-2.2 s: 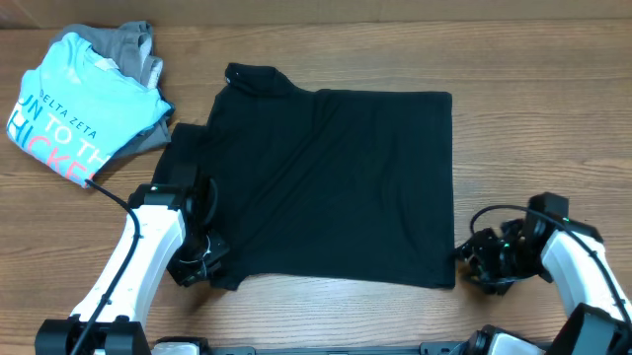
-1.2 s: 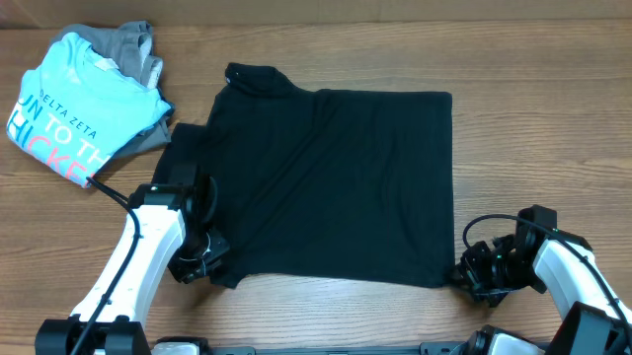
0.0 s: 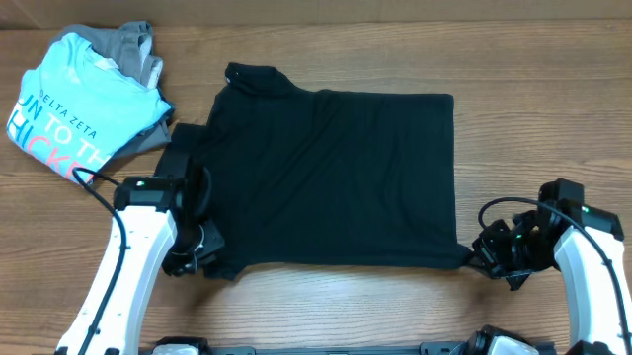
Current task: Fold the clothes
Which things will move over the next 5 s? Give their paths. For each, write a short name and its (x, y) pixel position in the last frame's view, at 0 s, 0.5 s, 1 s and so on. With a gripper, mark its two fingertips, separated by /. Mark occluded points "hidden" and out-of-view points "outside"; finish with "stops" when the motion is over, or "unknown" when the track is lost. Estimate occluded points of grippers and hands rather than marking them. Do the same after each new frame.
black t-shirt: (319, 177) (321, 162) (320, 156) (319, 156) (318, 156) (318, 156) (318, 156) (328, 163) (341, 168) stops
robot's left gripper: (202, 262)/(205, 261) (206, 205)/(210, 204) (204, 196)/(208, 195) (179, 184)/(224, 172) (165, 220)/(214, 207) (172, 211)/(212, 197) (190, 218)/(218, 210) (185, 221)/(221, 211) (190, 215)/(229, 207) (210, 197)/(244, 194) (210, 204)/(244, 200)
robot's right gripper: (465, 262)/(465, 262) (471, 214)/(472, 214) (465, 193)/(465, 193) (443, 159)/(462, 184) (445, 192)/(466, 219) (446, 202)/(464, 224) (443, 207)/(444, 208) (474, 238)/(474, 238) (485, 247)/(485, 248) (483, 241)/(491, 251) (484, 224)/(506, 254)

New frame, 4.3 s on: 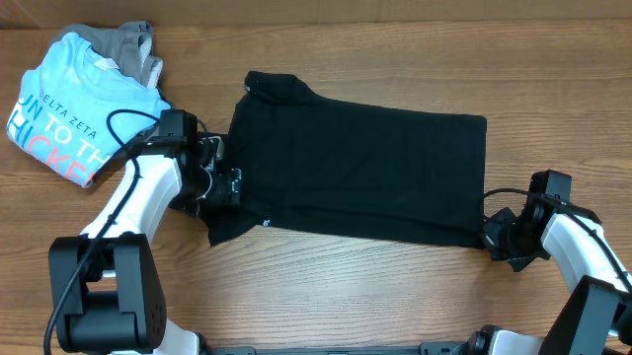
robot's left gripper: (205, 199)/(241, 194) (212, 199)/(242, 195) (210, 203)/(243, 199) (225, 197)/(229, 196) (221, 218)/(250, 202) (233, 204)/(244, 195) (241, 188)/(241, 188) (254, 166)/(258, 164) (217, 190)/(260, 180) (199, 211)/(226, 204) (204, 203)/(205, 203)
robot's right gripper: (487, 246)/(487, 246) (477, 232)/(499, 261) (485, 220)/(504, 253) stops

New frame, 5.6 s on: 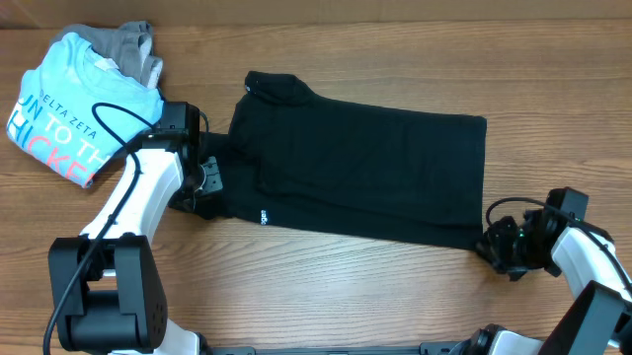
robot's left gripper: (201, 191)/(201, 191) (194, 196)/(194, 196) (169, 194)/(200, 188) (192, 191)/(222, 184) (196, 191)/(225, 184) (196, 191)/(225, 184) (196, 191)/(225, 184) (196, 189)/(225, 183) (199, 188)/(229, 182) (217, 174)/(254, 172) (239, 179)/(270, 179)
robot's right gripper: (473, 241)/(480, 253) (488, 253)/(488, 253) (481, 236)/(500, 262) (470, 225)/(483, 242) (460, 231)/(472, 247) (463, 232)/(473, 244) (464, 224)/(464, 224) (481, 205)/(481, 205) (489, 199)/(495, 209) (476, 204)/(479, 208) (478, 199)/(478, 199)

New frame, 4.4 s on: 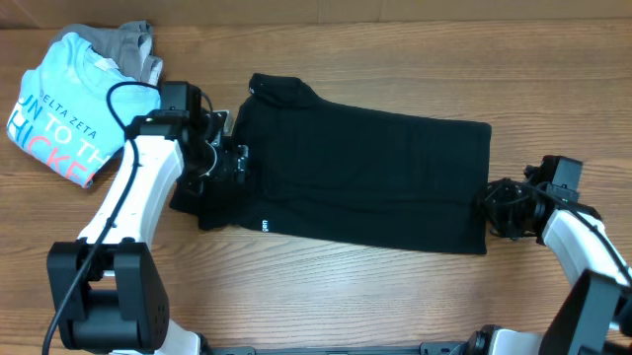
robot's left gripper: (214, 174)/(251, 171) (231, 177)/(263, 177) (259, 181)/(264, 181) (268, 163)/(268, 163) (254, 160)/(281, 152) (279, 171)/(287, 171) (274, 158)/(274, 158) (262, 166)/(275, 164) (216, 111)/(263, 111) (196, 166)/(245, 162) (189, 221)/(233, 204)
robot's right gripper: (475, 198)/(484, 210) (478, 199)/(478, 200) (478, 199)/(478, 199) (480, 195)/(480, 195) (479, 196)/(480, 197) (479, 197)/(480, 199) (483, 198)/(484, 199) (476, 196)/(494, 219) (493, 159)/(509, 184) (494, 173)/(520, 205) (465, 231)/(483, 257)

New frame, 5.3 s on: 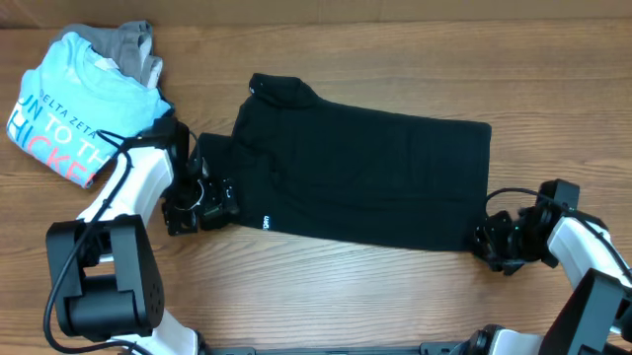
black t-shirt: (346, 175) (338, 192) (330, 209) stops
robot's left gripper: (197, 230)/(238, 211) (213, 232)/(215, 231) (184, 264)/(192, 260) (179, 203)/(206, 189) (250, 110)/(288, 117) (243, 119)/(268, 120) (230, 106)/(257, 105) (256, 109)/(257, 109) (240, 106)/(257, 103) (250, 113)/(262, 111) (248, 107)/(248, 107)
robot's right gripper: (466, 238)/(473, 252) (480, 255)/(480, 255) (480, 269)/(487, 278) (498, 195)/(516, 217) (495, 157)/(513, 178) (494, 159)/(511, 180) (494, 159)/(511, 180) (494, 160)/(511, 181) (502, 150)/(520, 170) (500, 156)/(517, 176) (506, 144)/(523, 162)

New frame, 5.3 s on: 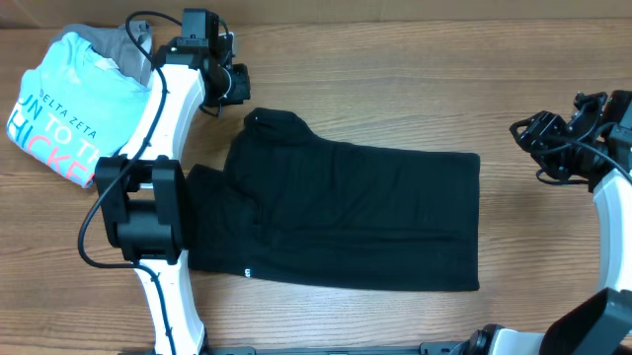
robot's left gripper: (238, 94)/(242, 93) (253, 116)/(270, 115) (249, 115)/(249, 115) (240, 108)/(240, 108) (233, 112)/(239, 112) (229, 113)/(243, 112) (230, 94)/(249, 94) (232, 115)/(252, 115) (234, 112)/(252, 112) (245, 121)/(245, 121) (227, 113)/(227, 113)
robot's right gripper: (511, 130)/(528, 147) (497, 144)/(513, 162) (499, 138)/(516, 155) (502, 121)/(519, 138) (463, 147)/(482, 161) (465, 164)/(467, 165) (475, 163)/(476, 163) (477, 161)/(477, 161) (477, 161)/(477, 161) (477, 161)/(477, 161) (486, 166)/(486, 166)

